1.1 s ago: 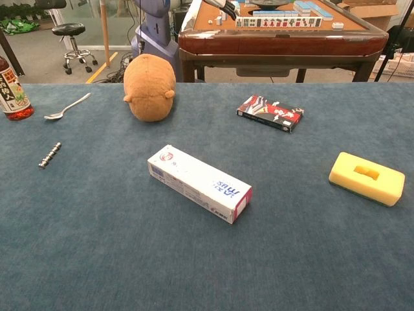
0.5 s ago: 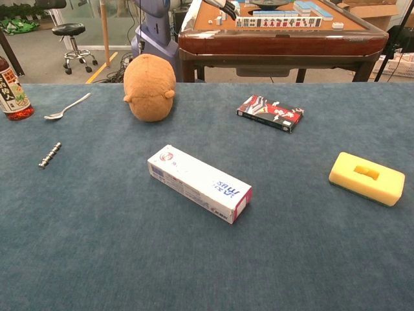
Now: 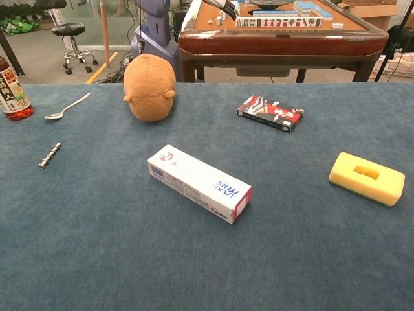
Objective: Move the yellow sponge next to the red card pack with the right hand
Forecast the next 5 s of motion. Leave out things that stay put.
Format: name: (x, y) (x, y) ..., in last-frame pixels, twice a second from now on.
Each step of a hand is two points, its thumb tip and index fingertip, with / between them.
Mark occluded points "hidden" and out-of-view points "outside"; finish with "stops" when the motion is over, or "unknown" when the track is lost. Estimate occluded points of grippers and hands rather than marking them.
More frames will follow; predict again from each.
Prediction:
yellow sponge: (367, 179) (367, 179) (358, 174) (343, 166) (320, 156) (295, 146) (282, 139) (268, 137) (260, 138) stops
right robot hand: outside (413, 187)/(398, 116) (399, 187)/(373, 119) (374, 176)/(347, 112) (346, 166)/(321, 107) (313, 158)/(292, 100) (295, 151)/(275, 95) (266, 150)/(248, 95) (248, 141)/(229, 85) (273, 123)/(254, 62) (387, 112)/(366, 42)

